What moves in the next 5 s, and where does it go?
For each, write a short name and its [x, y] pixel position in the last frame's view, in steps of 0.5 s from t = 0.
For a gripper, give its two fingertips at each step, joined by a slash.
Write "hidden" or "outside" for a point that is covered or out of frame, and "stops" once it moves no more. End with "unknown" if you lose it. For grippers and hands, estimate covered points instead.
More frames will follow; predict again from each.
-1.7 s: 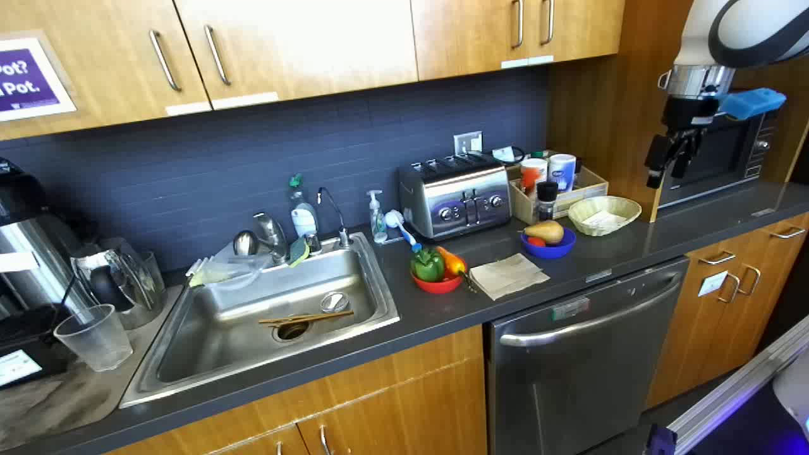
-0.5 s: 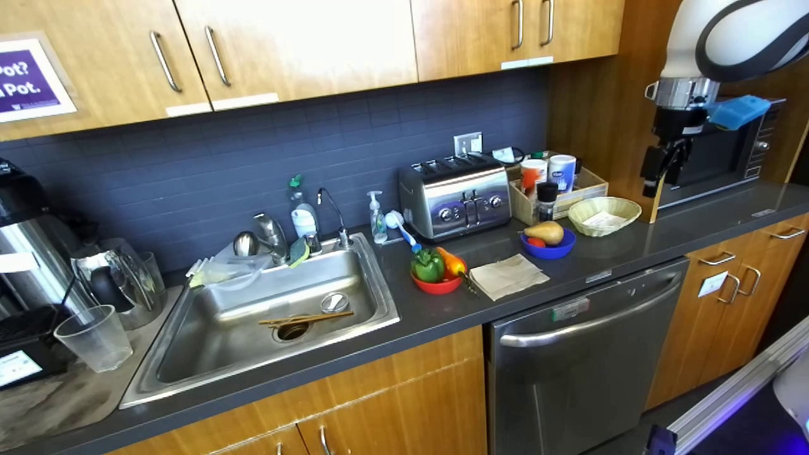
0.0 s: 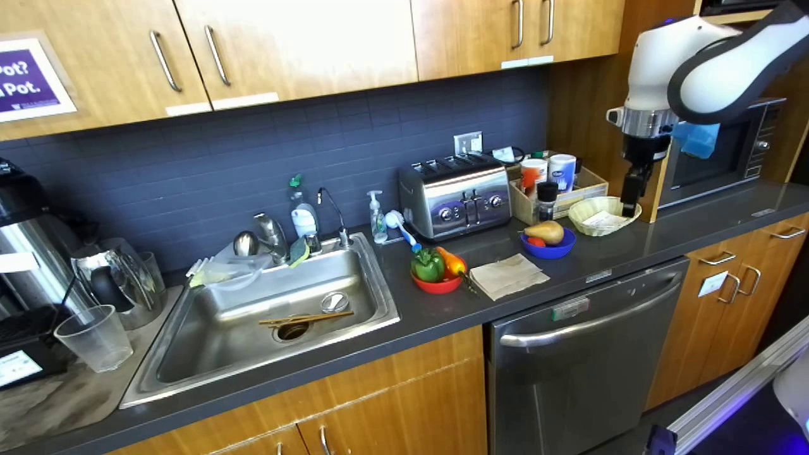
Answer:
gripper: [637, 197]/[628, 216] [618, 211]/[617, 234] [596, 225]/[603, 251] [583, 241]/[595, 270] [580, 249]/[594, 279] [576, 249]/[590, 279] [558, 262]/[577, 292] [541, 273]/[564, 303] [518, 276]/[540, 306] [505, 260]/[522, 289] [502, 245]/[514, 271]

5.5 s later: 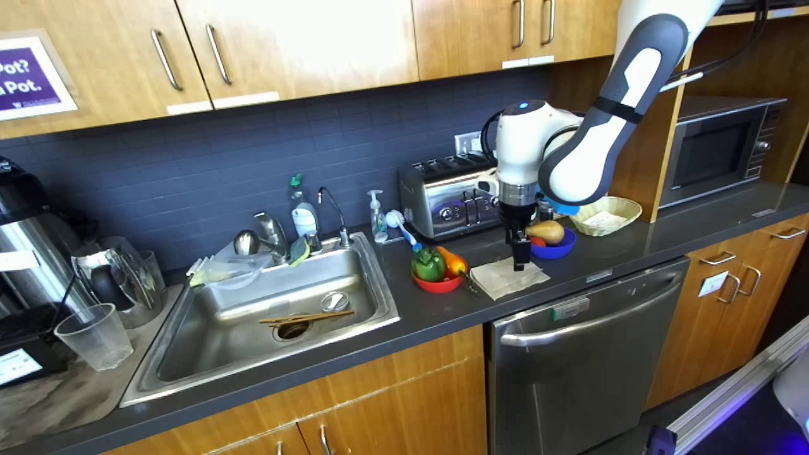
gripper: [509, 244]/[517, 269] [513, 251]/[522, 274] [506, 253]/[519, 276] [506, 254]/[519, 276] [510, 257]/[523, 278] [514, 259]/[527, 279] [513, 263]/[519, 272] [514, 265]/[517, 270] [515, 261]/[525, 276] [520, 261]/[533, 278] [519, 261]/[532, 277]

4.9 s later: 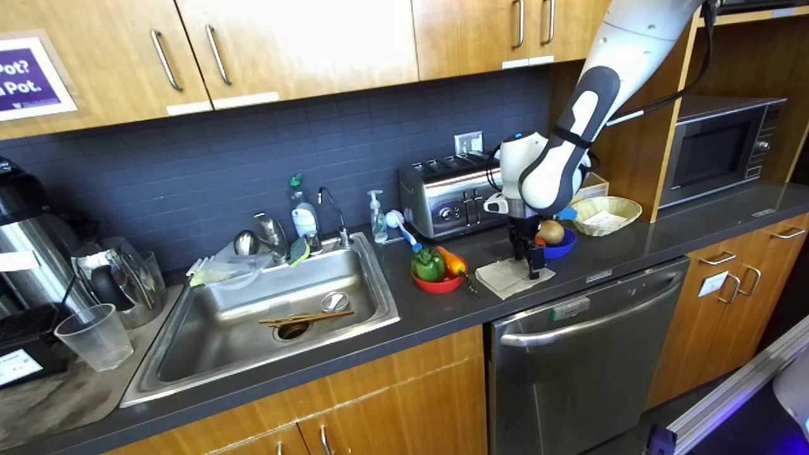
brown paper napkin: [513, 276] [510, 269] [508, 267] [508, 268] [507, 269] [507, 271] [509, 274] [517, 278] [526, 281] [532, 282] [538, 274]
gripper: [520, 261]/[534, 278] [521, 262]/[528, 271] [524, 266]/[524, 266] [524, 266]/[524, 266] [523, 267]/[524, 267] [523, 270]/[523, 270] [524, 273]/[525, 273] [533, 277]/[533, 277] [545, 279]/[545, 280] [549, 280]/[549, 280] [554, 275]/[555, 276]

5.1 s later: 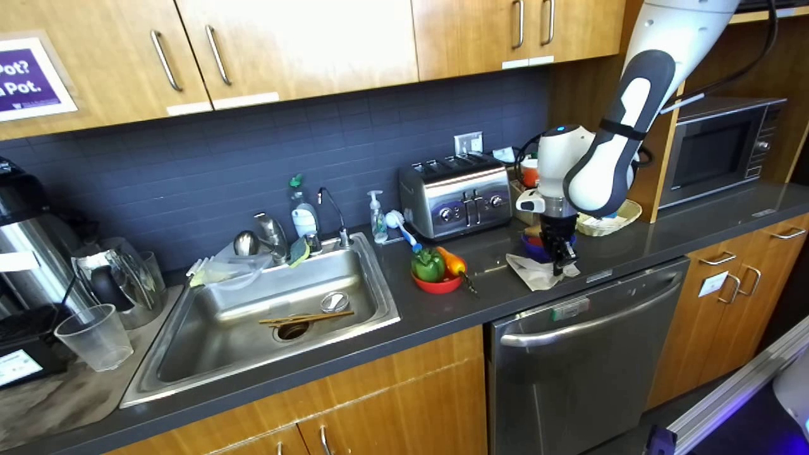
brown paper napkin: [540, 272] [545, 266] [550, 263] [561, 263] [577, 263] [587, 260] [595, 249] [601, 243] [604, 246] stops
gripper: [557, 274]/[557, 274] [561, 269]/[561, 269] [564, 267]/[564, 267] [576, 265]/[576, 265] [586, 261]/[586, 261] [590, 259]/[590, 259] [594, 247]/[594, 247] [598, 239]/[598, 239] [610, 246]/[610, 246] [615, 252]/[615, 252] [616, 244]/[616, 244]

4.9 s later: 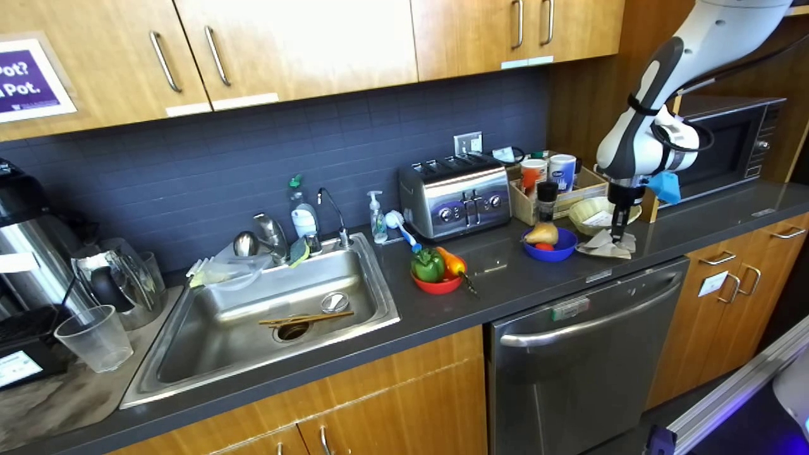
brown paper napkin: [608, 246] [610, 243] [612, 246] [615, 239] [621, 232] [628, 230] [624, 237] [615, 247] [606, 251] [600, 254] [595, 257]
gripper: [616, 245]/[616, 245] [620, 243]/[620, 243] [624, 251]/[624, 251] [628, 245]/[628, 245] [635, 239]/[635, 239] [642, 236]/[642, 236] [642, 239]/[642, 240] [633, 256]/[633, 256] [622, 258]/[622, 259] [610, 262]/[610, 262] [602, 264]/[602, 264]

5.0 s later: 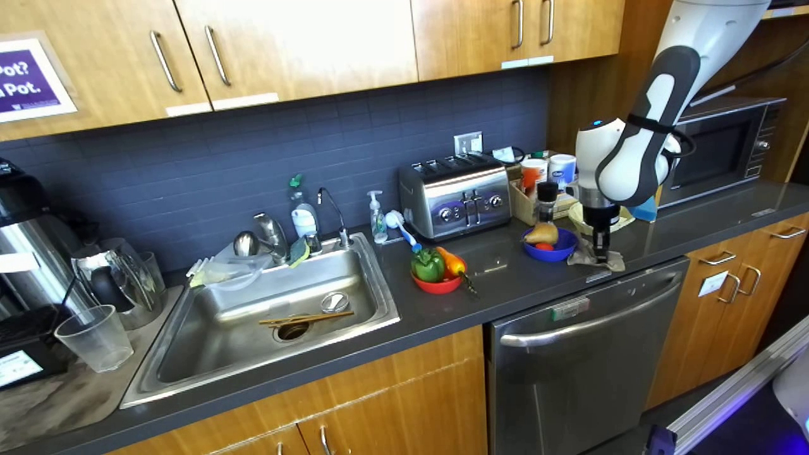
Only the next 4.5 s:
brown paper napkin: [595, 257] [591, 260] [585, 267] [579, 274] [573, 282] [575, 289] [565, 295] [559, 294] [552, 291] [547, 291]
gripper: [602, 264]/[602, 264] [596, 268]/[596, 268] [591, 273]/[591, 273] [589, 277]/[589, 277] [586, 295]/[586, 296] [584, 305]/[584, 305] [577, 309]/[577, 310] [572, 311]/[572, 311] [568, 306]/[568, 306] [562, 302]/[562, 302]

